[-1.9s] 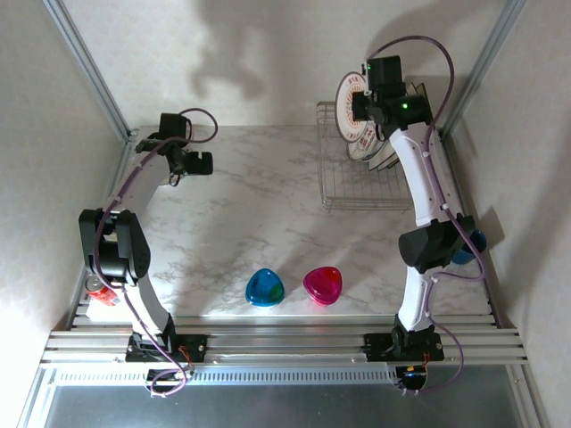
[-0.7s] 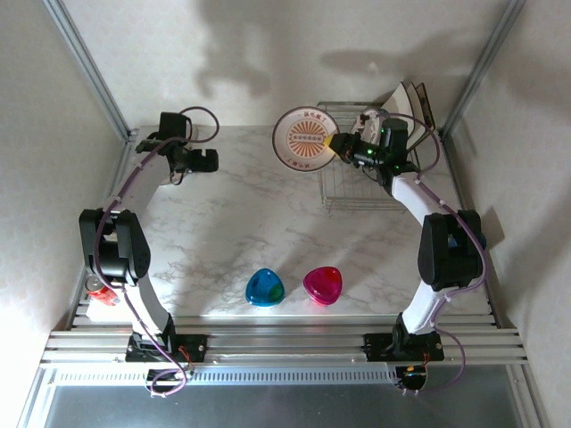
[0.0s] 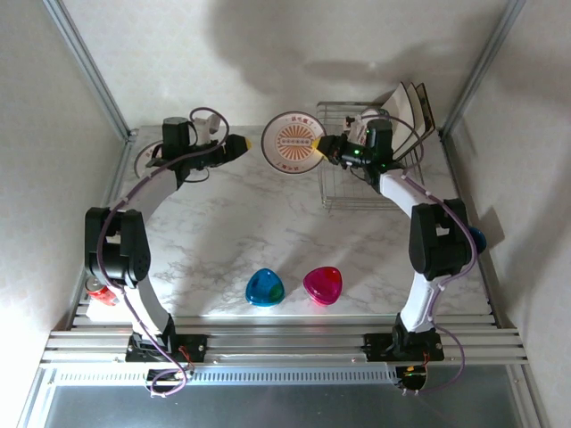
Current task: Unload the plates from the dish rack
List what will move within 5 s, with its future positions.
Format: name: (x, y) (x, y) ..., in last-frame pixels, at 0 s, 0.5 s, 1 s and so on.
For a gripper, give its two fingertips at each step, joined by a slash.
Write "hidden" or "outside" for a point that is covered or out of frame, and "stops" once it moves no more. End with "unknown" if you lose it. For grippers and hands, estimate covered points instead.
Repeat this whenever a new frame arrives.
orange sunburst plate: (294, 143) (278, 142) (275, 144) (272, 147) (248, 144) (224, 140) (197, 139) (164, 149) (158, 157) (161, 162) (162, 163)
robot's left gripper: (236, 152)/(251, 146) (249, 154)/(257, 149) (254, 154)/(256, 152) (254, 153)/(255, 152) (251, 150)/(252, 150) (223, 149)/(224, 148) (181, 155)/(181, 154) (155, 165)/(155, 164) (152, 173)/(153, 172) stops
robot's right gripper: (313, 145)/(313, 146) (298, 144)/(298, 145) (294, 146)/(294, 147) (289, 147)/(291, 150) (292, 141)/(311, 150) (354, 156)/(387, 156) (382, 176)/(416, 174) (381, 178)/(415, 177) stops

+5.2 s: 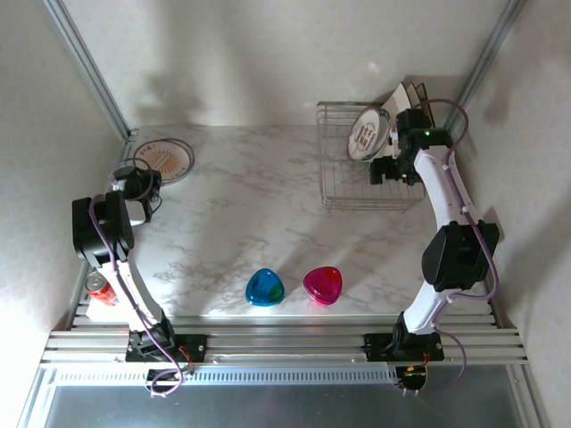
robot's left gripper: (157, 175)/(157, 173) (156, 174)/(157, 171) (154, 176)/(157, 164) (151, 182)/(157, 169) (150, 180)/(158, 168) (150, 179)/(160, 168) (145, 184)/(160, 172) (141, 182)/(167, 168) (171, 160)/(202, 157) (173, 170)/(204, 168) (176, 173)/(206, 172)
robot's right gripper: (379, 180)/(412, 179) (379, 177)/(413, 175) (379, 176)/(412, 175) (377, 178)/(410, 177) (377, 179)/(410, 177) (376, 178)/(408, 177) (375, 178)/(408, 177) (374, 168)/(407, 166) (358, 139)/(390, 137) (354, 137)/(383, 135) (356, 131)/(380, 130)

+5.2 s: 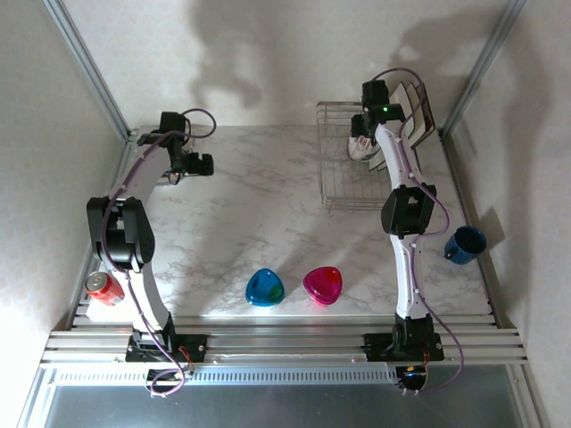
white plate with red characters: (364, 135) (362, 133) (362, 132) (368, 121) (365, 110) (335, 127) (310, 143) (295, 148) (277, 151) (263, 150) (265, 151)
robot's left gripper: (177, 172)/(207, 170) (177, 172)/(207, 170) (178, 172)/(208, 170) (176, 171)/(206, 170) (175, 171)/(205, 171) (175, 173)/(205, 173) (175, 174)/(205, 174) (198, 159)/(225, 155) (233, 157)/(247, 152) (244, 156)/(246, 155) (245, 156)/(246, 155)
robot's right gripper: (359, 130)/(378, 129) (366, 129)/(372, 129) (370, 128)/(372, 129) (377, 119)/(380, 119) (378, 102)/(380, 102) (355, 128)/(357, 128) (325, 153)/(327, 153) (317, 149)/(318, 149) (297, 151)/(298, 152) (284, 150)/(284, 151) (277, 144)/(289, 153)

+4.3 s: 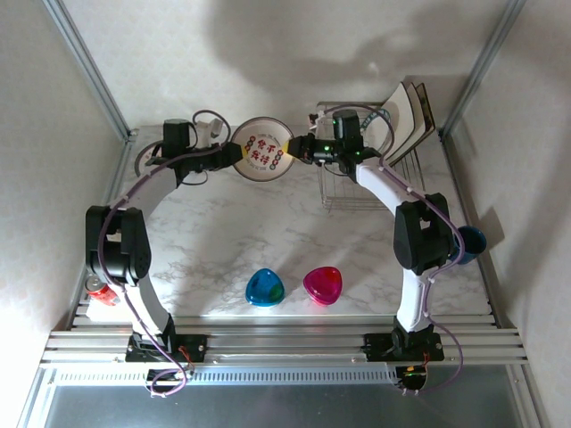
white plate with red characters: (262, 149) (264, 151) (261, 152) (233, 148) (179, 140) (161, 149) (160, 156) stops
robot's left gripper: (240, 157)/(247, 154) (244, 155)/(245, 154) (245, 155)/(246, 155) (218, 157)/(218, 156) (165, 159)/(165, 158) (150, 165)/(150, 164) (153, 171)/(154, 170) stops
robot's right gripper: (284, 149)/(285, 150) (283, 150)/(286, 152) (279, 145)/(295, 154) (336, 149)/(367, 149) (392, 170)/(427, 169) (395, 175)/(430, 174) (393, 175)/(428, 174) stops

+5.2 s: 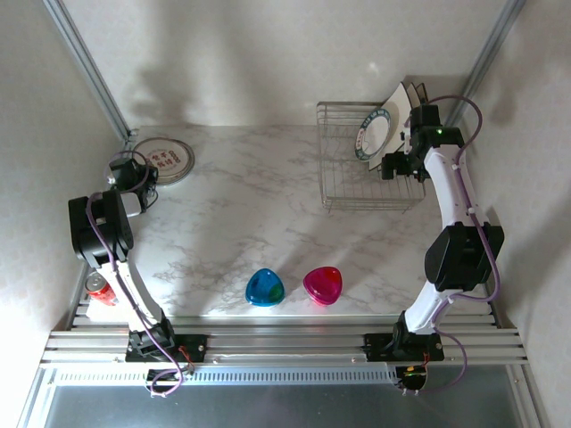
robot's left gripper: (153, 172)/(154, 170) (152, 174)/(154, 165) (148, 177)/(155, 165) (144, 187)/(156, 175) (146, 178)/(173, 166) (163, 153)/(194, 147) (169, 160)/(200, 156) (171, 161)/(202, 158) stops
robot's right gripper: (391, 174)/(425, 174) (390, 174)/(423, 174) (389, 174)/(423, 174) (389, 173)/(422, 172) (381, 164)/(415, 163) (365, 135)/(397, 132) (362, 136)/(391, 134) (364, 130)/(390, 131) (371, 131)/(384, 132) (375, 131)/(377, 131) (375, 130)/(377, 130)

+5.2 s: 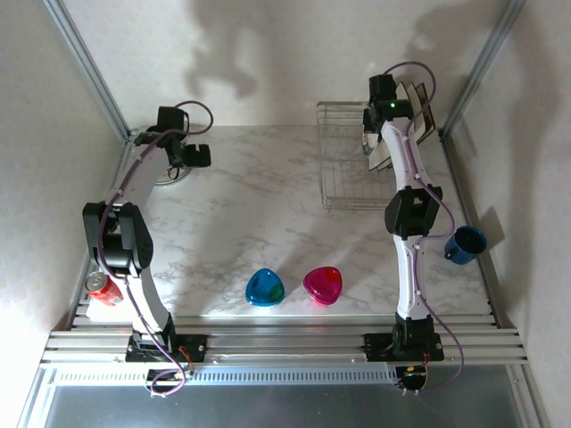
green-rimmed white plate: (373, 127) (375, 106) (365, 123) (330, 150) (315, 157) (300, 158) (283, 152) (279, 153) (277, 155) (266, 154) (251, 150)
robot's left gripper: (173, 162)/(204, 159) (173, 168)/(204, 165) (177, 172)/(208, 170) (180, 173)/(210, 171) (185, 171)/(215, 168) (229, 159)/(248, 152) (253, 160)/(263, 154) (259, 158)/(259, 157) (259, 158)/(260, 157) (255, 159)/(256, 158) (215, 150)/(215, 149)
robot's right gripper: (380, 124)/(382, 124) (385, 106)/(388, 106) (379, 123)/(382, 123) (346, 154)/(348, 155) (332, 161)/(333, 162) (315, 164)/(316, 165) (299, 157)/(300, 158) (292, 159)/(293, 160) (286, 152)/(296, 163) (300, 150)/(318, 160) (363, 148)/(396, 150)

